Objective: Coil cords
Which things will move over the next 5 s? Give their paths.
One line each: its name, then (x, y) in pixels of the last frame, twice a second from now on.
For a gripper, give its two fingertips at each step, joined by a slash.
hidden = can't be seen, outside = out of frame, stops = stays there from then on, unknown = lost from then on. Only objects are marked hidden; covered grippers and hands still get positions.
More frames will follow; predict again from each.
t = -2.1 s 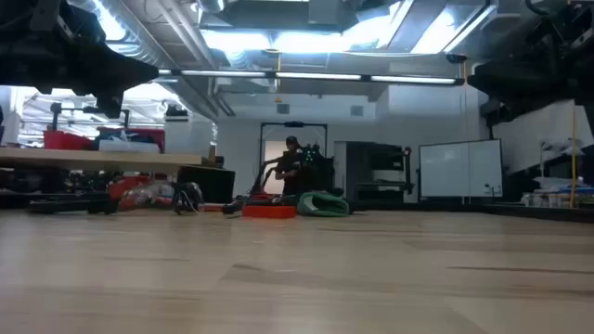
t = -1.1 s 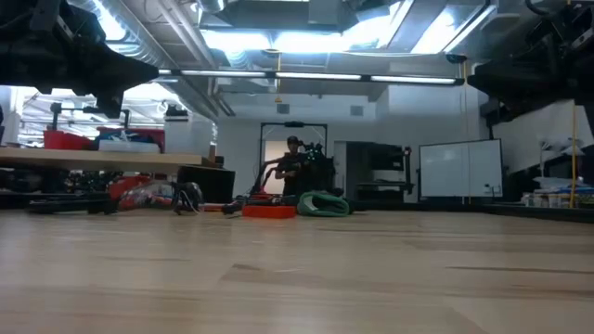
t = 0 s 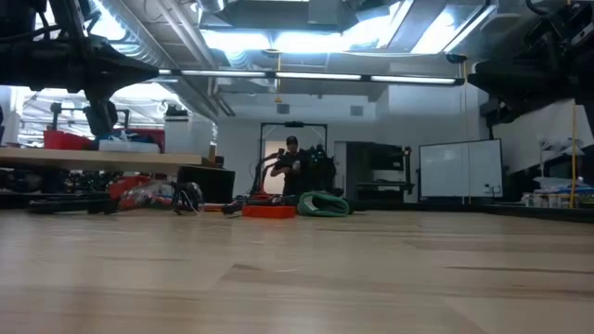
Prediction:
robot's left gripper: (158, 76)/(158, 75) (163, 83)/(163, 83) (169, 107)/(172, 88) (186, 120)/(192, 104) (219, 142)/(230, 129) (232, 165)/(244, 154) (240, 183)/(252, 174) (238, 191)/(251, 182) (234, 191)/(246, 183) (235, 196)/(248, 188) (242, 199)/(254, 190)
robot's right gripper: (474, 74)/(467, 83) (474, 73)/(467, 82) (469, 76)/(463, 86) stops

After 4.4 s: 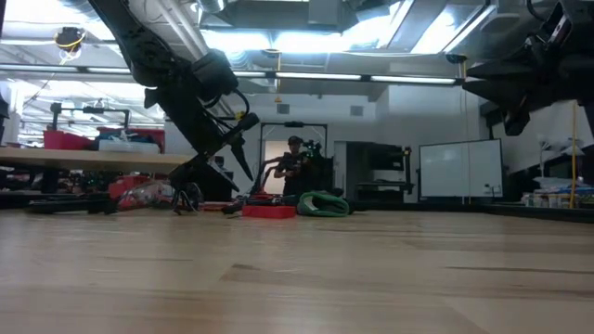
spool of red cord: (269, 200) (269, 200) (269, 200) (280, 198) (292, 176) (294, 117) (314, 37) (329, 18) (341, 20) (350, 22) (344, 19)
robot's left gripper: (238, 193)/(251, 184) (236, 197)/(249, 188) (254, 203)/(265, 194) (266, 192)/(267, 191) (281, 166)/(281, 166) (280, 93)/(280, 93) (292, 31)/(292, 31) (309, 7)/(309, 7) (325, 17)/(325, 17) (326, 10)/(326, 10) (325, 12)/(325, 11)
robot's right gripper: (465, 79)/(461, 90) (466, 78)/(462, 90) (466, 78)/(462, 90) (467, 78)/(462, 90) (467, 78)/(463, 89) (467, 78)/(463, 90) (474, 71)/(468, 84) (479, 45)/(469, 57) (456, 71)/(447, 81) (401, 90)/(398, 98) (385, 115)/(382, 121)

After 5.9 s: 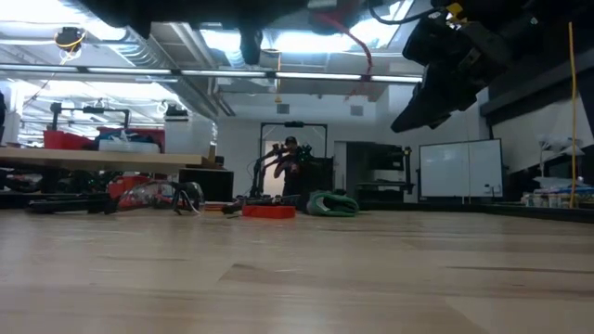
spool of red cord: (334, 14) (316, 16) (317, 15) (321, 13) (324, 9) (326, 6) (327, 6) (326, 6) (325, 6) (324, 6) (313, 7)
robot's left gripper: outside (290, 0)/(290, 0) outside outside outside outside outside outside outside outside outside
robot's right gripper: (394, 129)/(393, 131) (377, 95)/(373, 114) (372, 61)/(358, 77) (372, 52)/(358, 58) (368, 39)/(355, 46) (366, 33)/(358, 38) (365, 31)/(364, 32) (367, 28)/(360, 35) (355, 52)/(346, 59) (347, 60)/(346, 61) (299, 71)/(299, 72)

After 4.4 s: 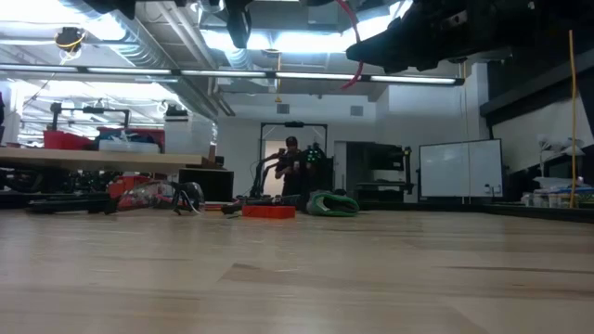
spool of red cord: (326, 6) (316, 7) (302, 7) (305, 10) (308, 13) (311, 16) (306, 26) (301, 37) (296, 47) stops
robot's left gripper: outside outside outside (290, 4)/(290, 4) (291, 7)/(291, 7) (287, 0)/(287, 0) (277, 40)/(277, 40) (270, 69)/(270, 69) (290, 17)/(290, 17) (289, 14)/(289, 14) (283, 15)/(283, 15)
robot's right gripper: (349, 57)/(348, 58) (313, 68)/(312, 69) (303, 69)/(303, 69) (347, 62)/(346, 62) (344, 64)/(344, 64) (300, 64)/(300, 64) (306, 67)/(306, 67) (367, 129)/(367, 129) (347, 160)/(346, 160) (325, 164)/(325, 164) (329, 150)/(329, 147)

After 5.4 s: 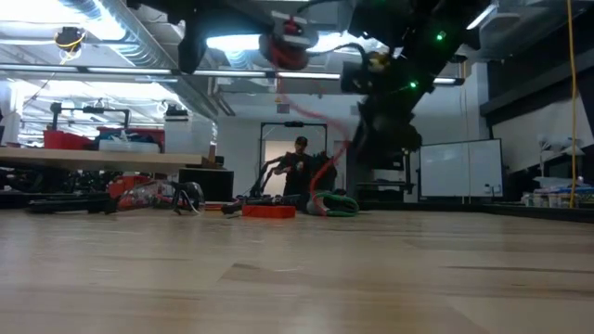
spool of red cord: (291, 48) (276, 44) (287, 36) (300, 29) (315, 22) (322, 19) stops
robot's left gripper: (272, 28)/(272, 28) (259, 22)/(259, 22) (260, 21)/(260, 21) outside outside outside outside outside outside outside outside
robot's right gripper: (358, 163)/(355, 151) (435, 145)/(427, 131) (466, 94)/(469, 85) (443, 37)/(437, 55) (413, 11)/(401, 35) (382, 1)/(370, 27) outside/(346, 5) outside outside/(340, 1) outside outside

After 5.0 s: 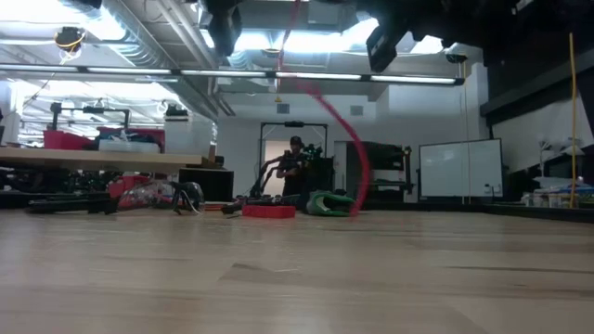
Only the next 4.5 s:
spool of red cord: (323, 15) (335, 13) (345, 17) (345, 18) (340, 21) (338, 22) (339, 20) (342, 21) (348, 35) (355, 66)
robot's left gripper: outside outside (288, 44)/(289, 40) (297, 70)/(300, 62) (295, 79)/(303, 56) (298, 76)/(306, 57) (309, 74)/(317, 54) (310, 64)/(311, 63) (302, 42)/(303, 41) (301, 39)/(301, 39)
robot's right gripper: outside outside outside outside (358, 7)/(358, 7) (357, 0)/(357, 0) outside (358, 8)/(358, 8) (364, 43)/(364, 43) (376, 89)/(376, 89)

